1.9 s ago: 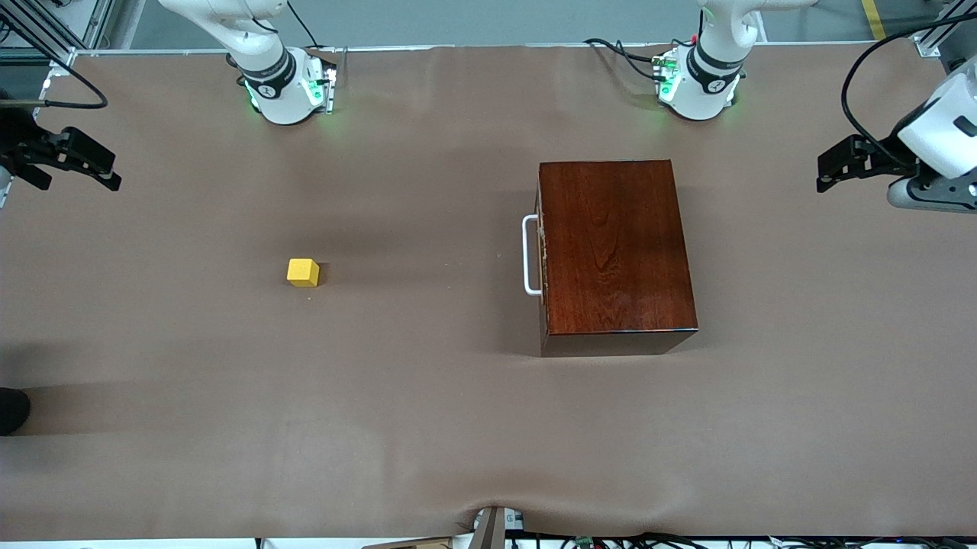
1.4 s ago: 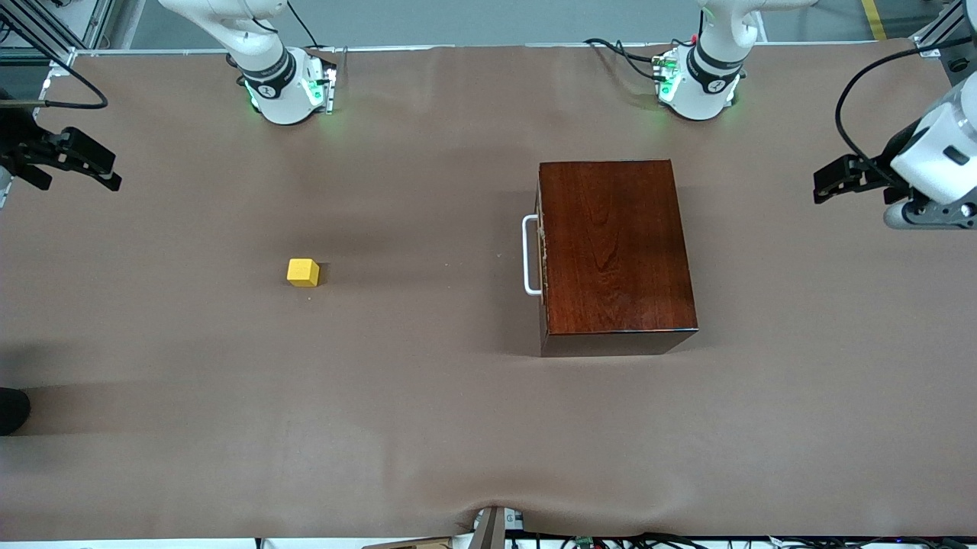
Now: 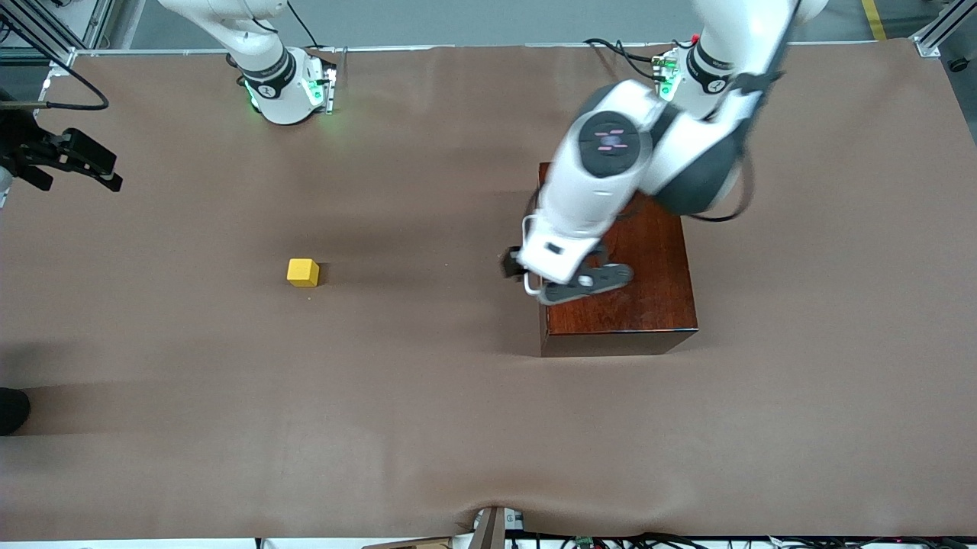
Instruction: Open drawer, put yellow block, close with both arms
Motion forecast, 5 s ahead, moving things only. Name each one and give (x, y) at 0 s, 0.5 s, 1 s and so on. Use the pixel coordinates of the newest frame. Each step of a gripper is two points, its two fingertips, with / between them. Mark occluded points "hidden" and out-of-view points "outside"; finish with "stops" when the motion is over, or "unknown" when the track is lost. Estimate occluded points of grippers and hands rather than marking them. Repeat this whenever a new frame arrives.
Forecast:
wooden drawer with white handle: (598, 256) (598, 256) (598, 256) (598, 256) (598, 256) (591, 257) (579, 258) (568, 258) (560, 258) (552, 258) (541, 259)
robot's left gripper: (519, 277)/(569, 264) (482, 278)/(528, 267) (481, 267)/(526, 260) (488, 253)/(530, 247) (484, 259)/(525, 254) (477, 263)/(519, 259) (461, 265)/(504, 262) (447, 263)/(490, 262) (442, 260)/(484, 260) (440, 260)/(482, 259) (419, 263)/(463, 263)

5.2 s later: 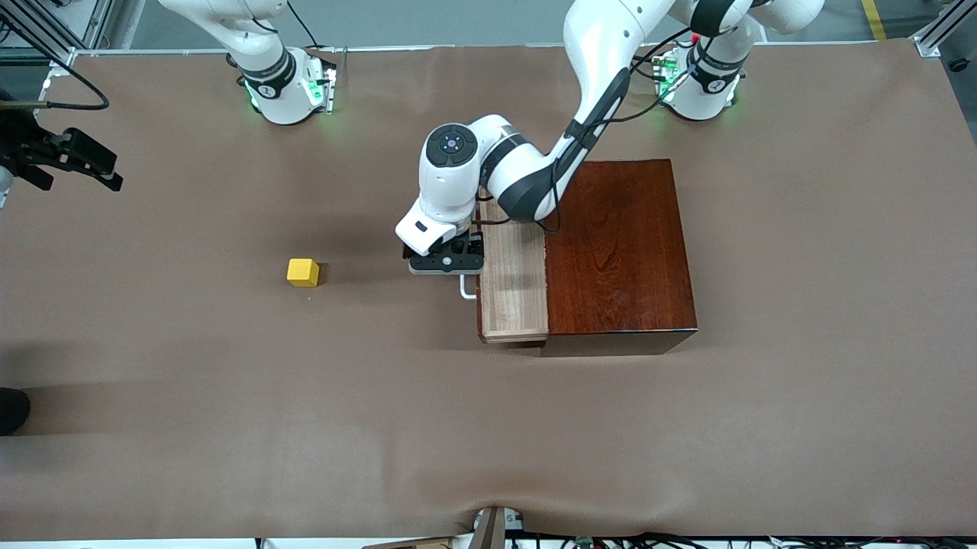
yellow block: (304, 273) (304, 273) (304, 273) (304, 273) (304, 273) (304, 273) (292, 264) (307, 246) (403, 216) (489, 204) (512, 252)
robot's left gripper: (419, 264)/(462, 264) (418, 265)/(461, 265) (393, 258)/(438, 259) (409, 268)/(459, 265) (548, 317)/(599, 301) (681, 330)/(733, 313) (729, 291)/(784, 282) (780, 241)/(840, 244) (796, 226)/(859, 230) stops
robot's right gripper: (54, 185)/(118, 185) (125, 181)/(187, 176) (225, 205)/(277, 202) (263, 233)/(306, 232) (278, 258)/(316, 260) (280, 272)/(316, 275) (291, 268)/(313, 269) (246, 227)/(273, 228) (329, 176)/(361, 178) (481, 200)/(511, 205) (500, 259)/(528, 263)

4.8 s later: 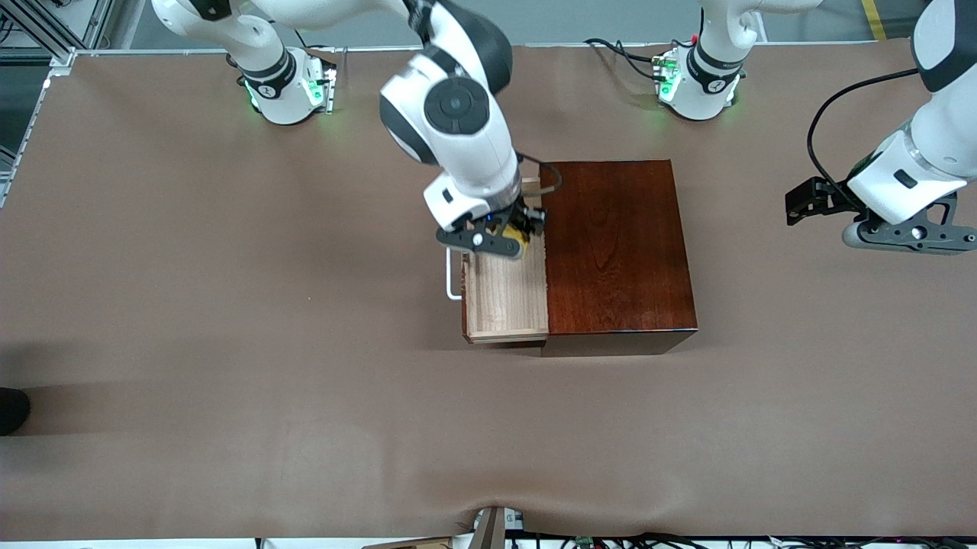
yellow block: (514, 233) (510, 271) (509, 285) (510, 292) (510, 294) (510, 294) (510, 294) (510, 294) (510, 294) hidden hidden
wooden drawer with white handle: (524, 259) (524, 259) (524, 259) (524, 259) (524, 259) (524, 259) (524, 259) (524, 259) (527, 259) (549, 259) (570, 258)
robot's left gripper: (791, 221)/(853, 226) (790, 221)/(852, 226) (784, 222)/(845, 220) (750, 227)/(804, 212) (656, 246)/(702, 219) (527, 254)/(561, 219) (453, 266)/(470, 227) (444, 274)/(444, 234) (455, 272)/(454, 232) (469, 271)/(470, 231) (502, 270)/(502, 230)
robot's right gripper: (499, 233)/(527, 238) (497, 276)/(524, 280) (495, 285)/(523, 289) (476, 276)/(522, 284) (368, 225)/(425, 234) (150, 228)/(211, 226) (63, 215)/(124, 214) (50, 208)/(112, 207) stops

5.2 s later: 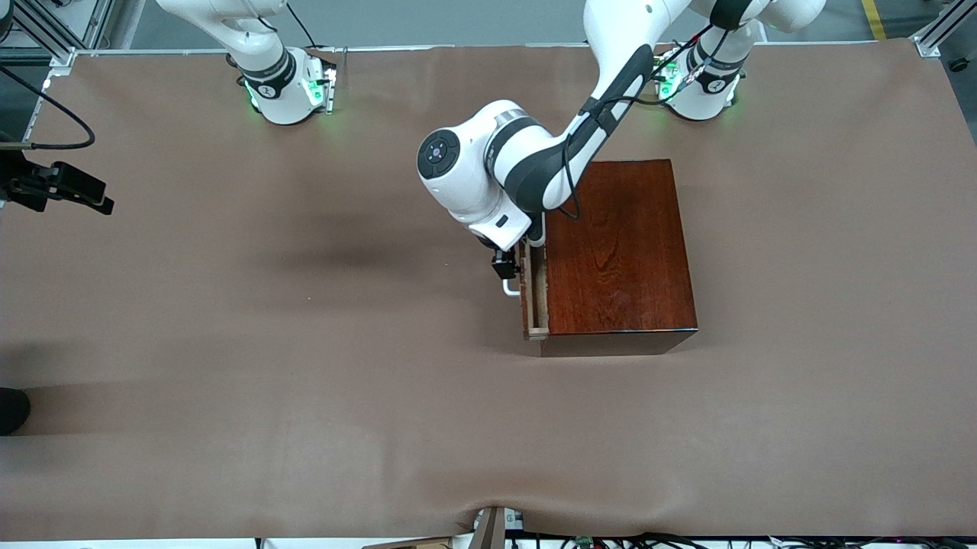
robot's left gripper: (517, 270)/(516, 229) (538, 271)/(535, 231) (539, 270)/(536, 229) (521, 258)/(520, 216) (585, 287)/(580, 239) (755, 352)/(745, 294) (810, 322)/(816, 266) (820, 258)/(859, 222) (817, 221)/(874, 208) (832, 198)/(896, 196) (841, 195)/(907, 196)

